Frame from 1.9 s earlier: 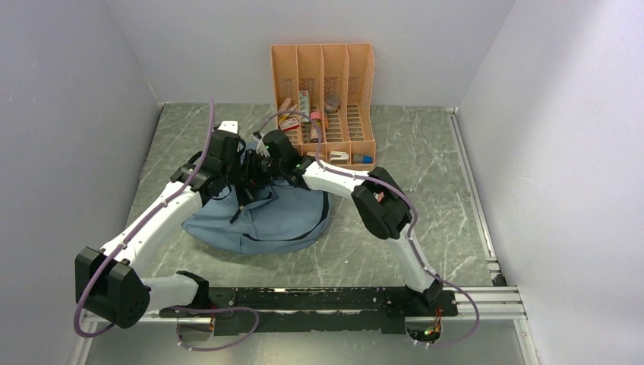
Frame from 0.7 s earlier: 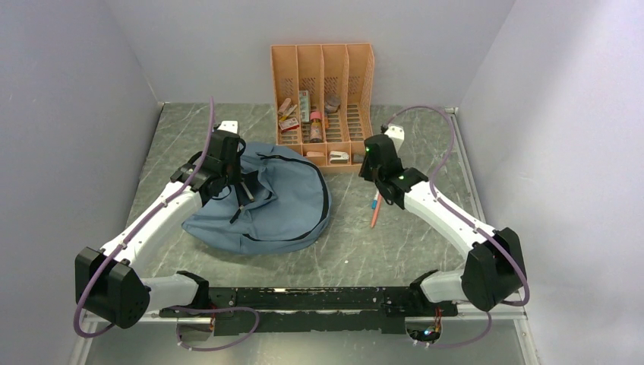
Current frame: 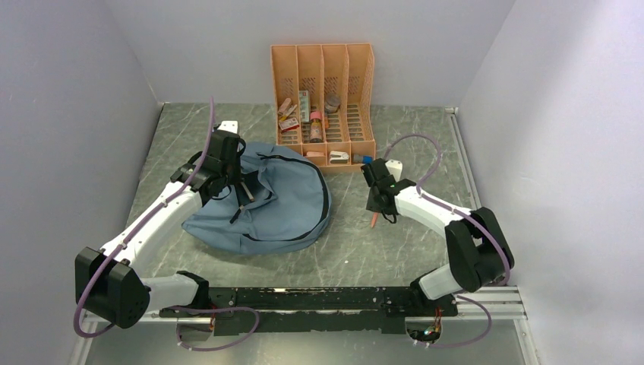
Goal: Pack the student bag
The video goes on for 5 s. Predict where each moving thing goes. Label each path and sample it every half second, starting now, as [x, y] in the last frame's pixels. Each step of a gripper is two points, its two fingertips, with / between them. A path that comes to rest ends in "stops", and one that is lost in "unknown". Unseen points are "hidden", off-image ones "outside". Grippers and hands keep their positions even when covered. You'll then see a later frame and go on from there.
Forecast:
orange pen: [378, 207] [378, 207] [381, 205] [379, 198] [353, 175] [280, 182] [258, 195] [248, 189] [243, 186] stops
robot's right gripper: [374, 206]/[382, 208] [375, 211]/[382, 212] [380, 204]/[386, 206] [383, 202]/[385, 203] [349, 172]/[351, 173] [277, 180]/[278, 180] [257, 195]/[258, 195] [244, 185]/[246, 185] [236, 180]/[240, 181] [248, 178]/[254, 179] [315, 147]/[324, 147]

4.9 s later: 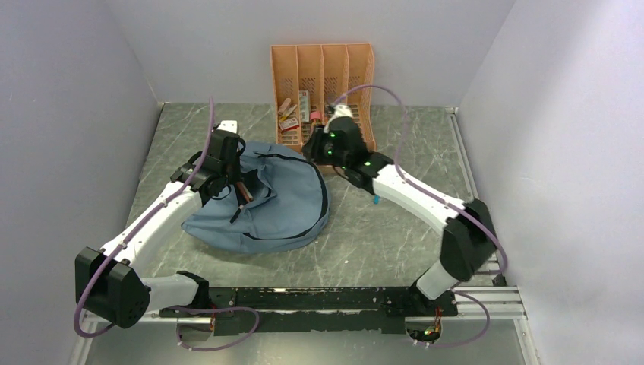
white marker with blue cap: [379, 188] [379, 188] [379, 188] [379, 188] [379, 186] [372, 174] [325, 163] [275, 181] [250, 187] [245, 184] [242, 184]
robot's right gripper: [303, 149]/[311, 149] [374, 159]/[384, 163] [375, 174]/[388, 178] [375, 186]/[387, 189] [378, 184]/[383, 186] [380, 179]/[381, 179] [324, 158]/[325, 158] [253, 181]/[254, 181] [252, 191]/[252, 191] [240, 182]/[241, 182] [236, 182]/[241, 181]

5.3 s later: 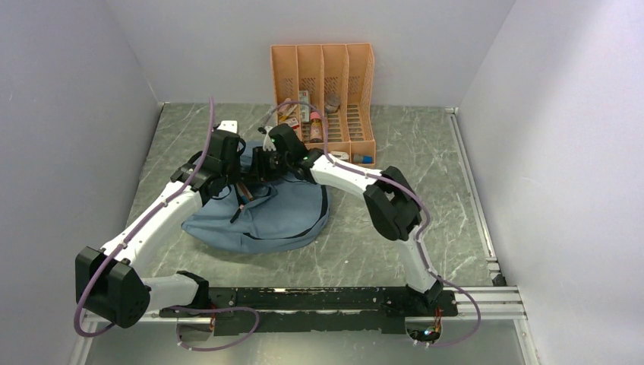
robot's left gripper: [232, 171]/[232, 171] [233, 171]/[233, 171] [243, 173]/[243, 173] [250, 178]/[250, 178] [259, 186]/[260, 186] [255, 185]/[268, 186] [233, 179]/[248, 176] [222, 195]/[238, 189] [211, 222]/[232, 207] stops
robot's right gripper: [246, 182]/[252, 181] [265, 164]/[279, 161] [261, 188]/[276, 183] [268, 187]/[271, 186] [275, 187]/[276, 186] [276, 181]/[280, 181] [282, 168]/[288, 166] [299, 155]/[308, 151] [294, 156]/[303, 149] [283, 176]/[291, 166] [278, 187]/[284, 176]

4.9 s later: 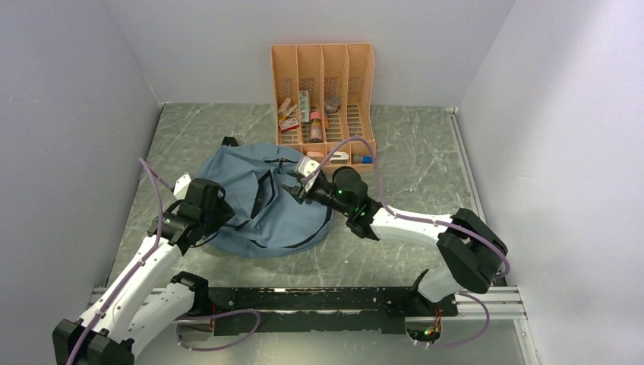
robot's left gripper: [216, 223]/[231, 210] [216, 212]/[232, 198] [220, 224]/[235, 211] [218, 226]/[233, 213] [220, 226]/[224, 222] stops
robot's right gripper: [279, 184]/[285, 173] [275, 194]/[279, 182] [275, 194]/[279, 181] [270, 202]/[274, 188] [258, 225]/[258, 213] [244, 232]/[240, 220] [242, 234]/[236, 224] [242, 231]/[236, 222] [235, 226]/[233, 224] [237, 219]/[237, 219] [246, 200]/[246, 200]

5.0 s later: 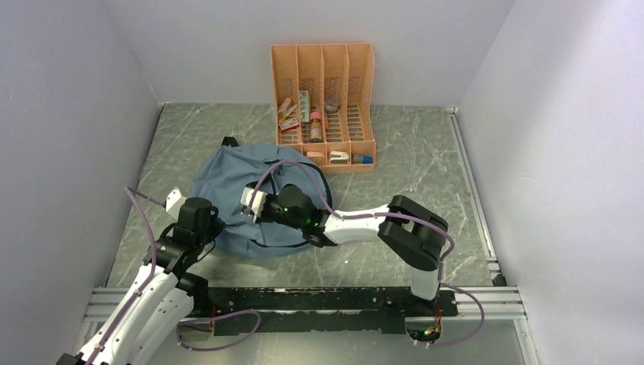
robot's left gripper: [219, 220]/[219, 220] [220, 217]/[220, 217] [212, 207]/[222, 199] [229, 201]/[236, 198] [237, 197]/[248, 195] [245, 195]/[251, 194] [247, 198]/[247, 198] [245, 206]/[245, 206] [240, 213]/[240, 213] stops
robot's right gripper: [247, 199]/[247, 199] [249, 190]/[249, 190] [241, 192]/[241, 192] [237, 178]/[237, 178] [239, 174]/[239, 174] [241, 174]/[241, 174] [245, 173]/[245, 173] [249, 173]/[249, 173] [260, 153]/[260, 153] [264, 142]/[264, 142] [263, 141]/[266, 139]

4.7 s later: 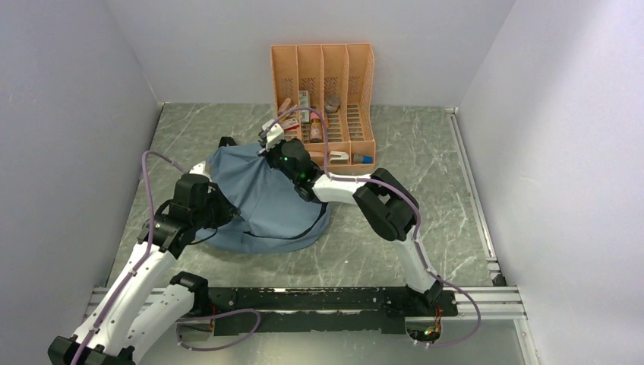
blue backpack: [262, 198] [260, 200] [260, 201] [260, 201] [260, 201] [260, 201] [259, 201] [258, 202] [236, 201] [197, 194] [201, 191]
robot's left gripper: [238, 211]/[238, 211] [228, 211]/[239, 207] [218, 190]/[232, 185] [220, 185]/[235, 182] [217, 188]/[234, 185] [214, 187]/[232, 184] [212, 187]/[231, 184] [212, 184]/[230, 181] [205, 180]/[223, 176] [196, 181]/[215, 174] [195, 181]/[215, 174]
robot's right gripper: [263, 142]/[263, 142] [269, 128]/[276, 124] [282, 124]/[297, 119] [309, 156]/[328, 153] [312, 175]/[331, 174] [313, 183]/[332, 182] [306, 194]/[323, 191] [307, 197]/[312, 196] [270, 196]/[270, 196] [236, 184]/[236, 184] [250, 162]/[255, 161]

